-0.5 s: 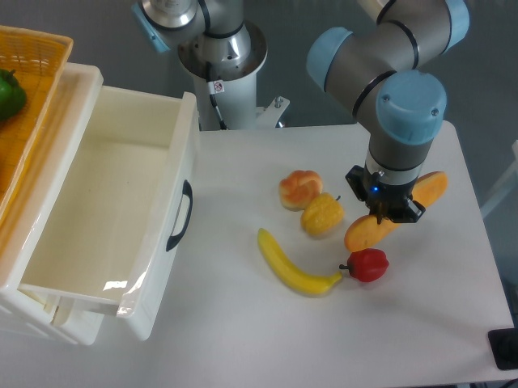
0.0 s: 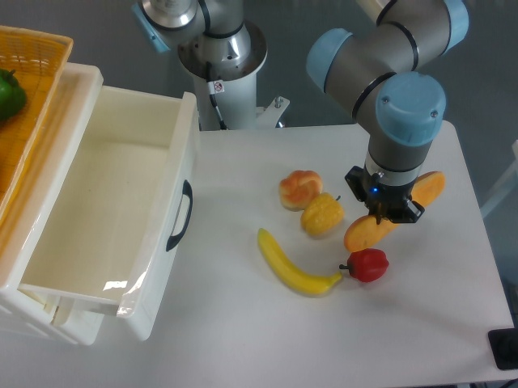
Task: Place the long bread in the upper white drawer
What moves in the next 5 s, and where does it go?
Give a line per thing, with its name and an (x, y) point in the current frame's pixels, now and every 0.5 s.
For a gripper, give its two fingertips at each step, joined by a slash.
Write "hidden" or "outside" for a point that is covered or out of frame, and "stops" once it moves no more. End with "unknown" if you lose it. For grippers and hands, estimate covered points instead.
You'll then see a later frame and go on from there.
long orange bread: (395, 212) (347, 205) (298, 198) (251, 176) (206, 135) (160, 94) (113, 120) (85, 157) (91, 183) (104, 188) (109, 194)
gripper: (378, 220)/(378, 220) (368, 221)/(368, 221) (308, 207)/(308, 207) (218, 174)/(218, 174) (199, 113)/(199, 113) (143, 84)/(143, 84) (92, 114)/(92, 114) (70, 155)/(70, 155) (82, 183)/(82, 183) (95, 193)/(95, 193) (112, 193)/(90, 190)

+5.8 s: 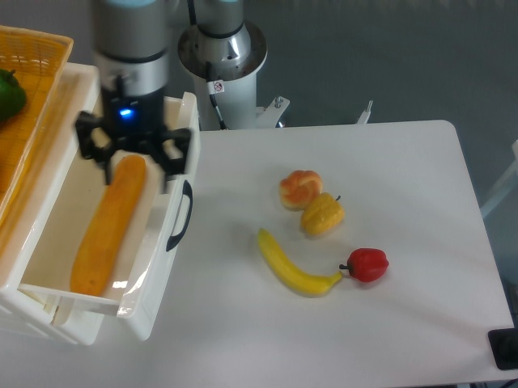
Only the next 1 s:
gripper: (166, 189)/(105, 177) (285, 194)/(227, 182) (376, 219)/(330, 199)

